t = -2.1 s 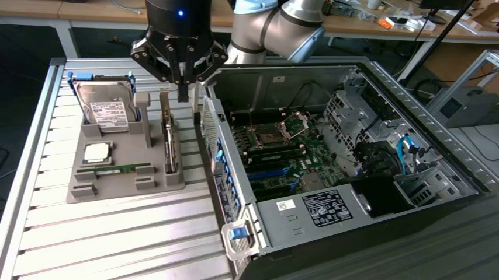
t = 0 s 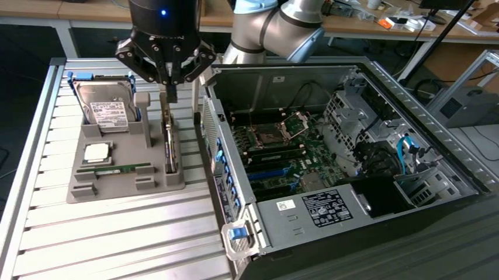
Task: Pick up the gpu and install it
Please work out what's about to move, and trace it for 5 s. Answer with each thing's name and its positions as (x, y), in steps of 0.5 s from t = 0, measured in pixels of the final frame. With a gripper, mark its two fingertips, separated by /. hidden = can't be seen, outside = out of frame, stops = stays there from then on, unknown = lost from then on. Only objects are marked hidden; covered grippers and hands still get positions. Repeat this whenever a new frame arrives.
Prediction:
gripper: (172, 98)/(171, 98) (169, 98)/(169, 98) (168, 98)/(167, 98) (165, 98)/(165, 98) (163, 98)/(162, 98) (159, 99)/(159, 99) (156, 99)/(156, 99) (156, 99)/(156, 99) (156, 99)/(156, 99) (162, 99)/(150, 99) (169, 98)/(143, 99)

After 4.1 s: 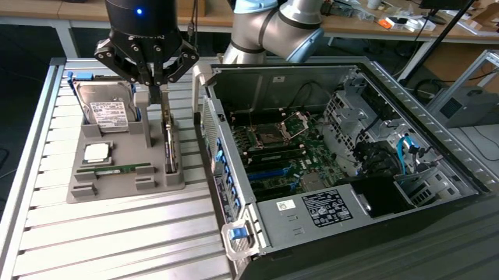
gripper: (156, 99)/(156, 99) (165, 99)/(147, 99) (169, 99)/(143, 100) (170, 107)/(144, 108) (170, 109)/(145, 110) (170, 110)/(145, 111) (170, 111)/(145, 112) (170, 112)/(145, 113) stops

